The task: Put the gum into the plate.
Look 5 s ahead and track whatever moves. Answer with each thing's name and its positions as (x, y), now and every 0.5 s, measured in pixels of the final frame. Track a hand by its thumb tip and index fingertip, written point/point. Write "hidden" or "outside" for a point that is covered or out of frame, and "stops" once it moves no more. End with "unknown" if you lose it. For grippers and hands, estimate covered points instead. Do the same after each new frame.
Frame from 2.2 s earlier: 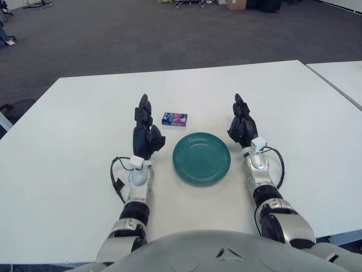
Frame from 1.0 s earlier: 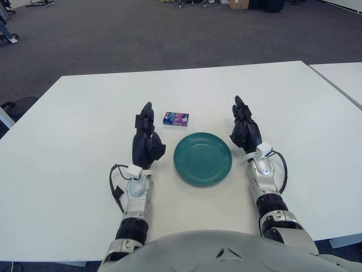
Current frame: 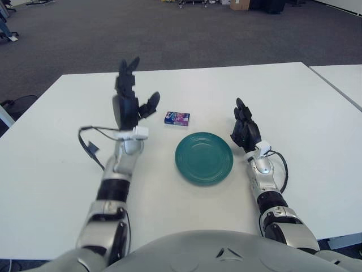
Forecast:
left robot hand: (158, 92)/(139, 57) (166, 82)/(154, 42) (174, 93)/(173, 62) (175, 101)/(177, 75) (176, 108)/(178, 85) (176, 115)/(180, 93) (178, 124)/(181, 102) (179, 134)/(181, 111) stops

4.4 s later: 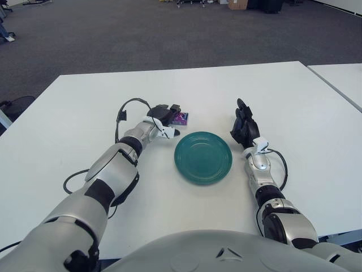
blue and purple gum pack: (176, 118) (176, 118) (176, 119) (177, 121) (177, 122) (178, 122) (180, 117) (185, 110) (191, 112) (198, 117) (201, 133)
left robot hand: (180, 133)/(180, 112) (180, 133)/(180, 112) (181, 132)/(180, 112) (180, 132)/(180, 114) (178, 131)/(181, 115) (179, 131)/(181, 116) (181, 126)/(185, 110) (185, 120)/(191, 102) (188, 121)/(197, 105) (194, 126)/(205, 109) (195, 142)/(211, 126)
right robot hand: (238, 118)/(239, 99) (239, 118)/(239, 98) (239, 118)/(240, 98) (241, 118)/(241, 98) (242, 118)/(242, 98) (244, 117)/(244, 98) stops

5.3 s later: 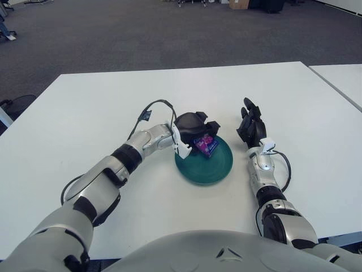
blue and purple gum pack: (203, 142) (202, 155) (201, 156) (205, 151) (211, 148) (216, 162) stops
left robot hand: (196, 152)/(214, 136) (193, 165)/(215, 149) (192, 166)/(214, 150) (196, 160)/(217, 143) (204, 159)/(221, 140) (208, 159)/(223, 138) (206, 160)/(223, 138) (202, 154)/(219, 130) (194, 118)/(199, 90) (178, 113)/(172, 90) (159, 110)/(154, 97)
right robot hand: (247, 116)/(245, 97) (247, 116)/(245, 98) (247, 116)/(245, 99) (248, 115)/(246, 98) (251, 114)/(247, 96) (256, 110)/(249, 95) (257, 110)/(250, 96) (258, 110)/(250, 96) (256, 111)/(250, 98) (246, 114)/(244, 97) (242, 115)/(241, 97)

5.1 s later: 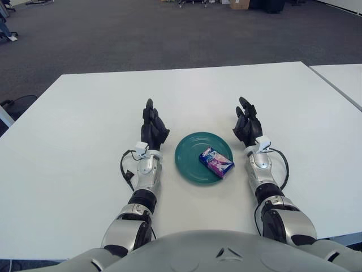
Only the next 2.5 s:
left robot hand: (156, 109)/(150, 99) (163, 122)/(155, 101) (162, 127)/(153, 105) (159, 130)/(152, 107) stops
right robot hand: (242, 115)/(240, 97) (241, 115)/(241, 96) (240, 115)/(240, 96) (239, 118)/(239, 96) (242, 123)/(241, 99) (244, 126)/(242, 101)

